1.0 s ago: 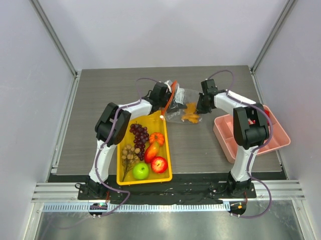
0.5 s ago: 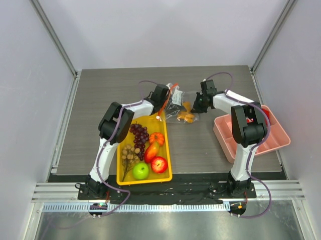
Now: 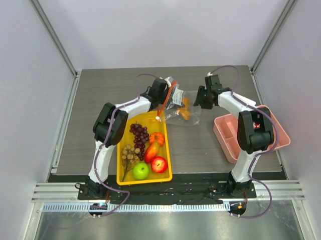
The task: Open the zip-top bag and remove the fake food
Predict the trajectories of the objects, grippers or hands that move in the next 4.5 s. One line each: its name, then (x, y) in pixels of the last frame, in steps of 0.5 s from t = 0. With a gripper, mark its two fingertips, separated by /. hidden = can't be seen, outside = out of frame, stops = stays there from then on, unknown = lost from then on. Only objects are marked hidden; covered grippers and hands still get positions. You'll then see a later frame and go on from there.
clear zip-top bag with orange zipper: (180, 105) (174, 102) (176, 98) (184, 107) (186, 110) (186, 110) (189, 110) (187, 110) (190, 99) (190, 90)
knobbly orange fake food: (184, 109) (178, 104) (176, 102) (170, 108) (163, 110) (150, 119) (145, 133) (147, 132) stops
robot's left gripper: (183, 106)/(183, 106) (177, 100)/(178, 99) (177, 95)/(177, 95) (171, 108)/(172, 108) (164, 108)/(165, 108) (146, 109)/(147, 109) (142, 130)/(149, 128) (131, 126)/(147, 123) (131, 129)/(145, 128) (131, 138)/(143, 136)
robot's right gripper: (195, 105)/(202, 107) (186, 91)/(200, 96) (177, 89)/(189, 93) (185, 87)/(198, 92) (185, 88)/(197, 94) (189, 78)/(201, 84) (181, 84)/(198, 87) (186, 119)/(203, 120) (181, 129)/(198, 128) (181, 106)/(198, 107)

